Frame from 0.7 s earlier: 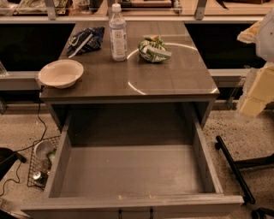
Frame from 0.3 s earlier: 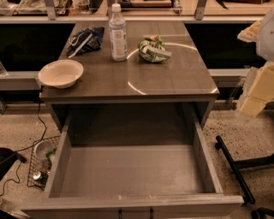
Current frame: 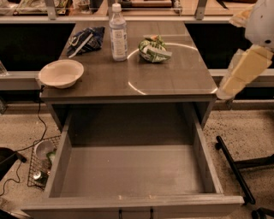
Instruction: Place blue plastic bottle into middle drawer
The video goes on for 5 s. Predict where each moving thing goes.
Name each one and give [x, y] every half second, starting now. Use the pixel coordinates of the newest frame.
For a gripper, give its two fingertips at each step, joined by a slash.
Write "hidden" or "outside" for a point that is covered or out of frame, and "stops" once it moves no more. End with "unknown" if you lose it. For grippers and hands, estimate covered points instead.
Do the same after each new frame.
robot gripper with yellow fingers: [221, 95]/[230, 21] [197, 71]/[221, 16] [174, 45]/[203, 7] [159, 27]/[188, 1] [145, 30]/[174, 2] [129, 33]/[157, 5] [118, 36]/[144, 11] [109, 38]/[133, 17] [106, 37]/[124, 21] [105, 35]/[117, 25] [104, 34]/[113, 26]

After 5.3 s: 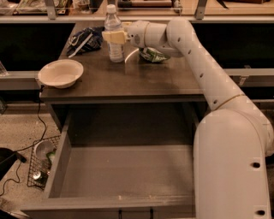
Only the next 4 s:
clear plastic water bottle: [114, 35] [114, 27] [116, 18] [123, 31] [135, 48] [144, 58] [139, 54] stops
robot gripper with yellow fingers: [103, 35]/[112, 27] [102, 28]/[111, 18] [105, 20]/[114, 9] [109, 34]/[119, 20] [121, 53]/[131, 37] [129, 63]/[141, 47] [125, 56]/[137, 42] [125, 52]/[137, 41] [125, 51]/[138, 42]

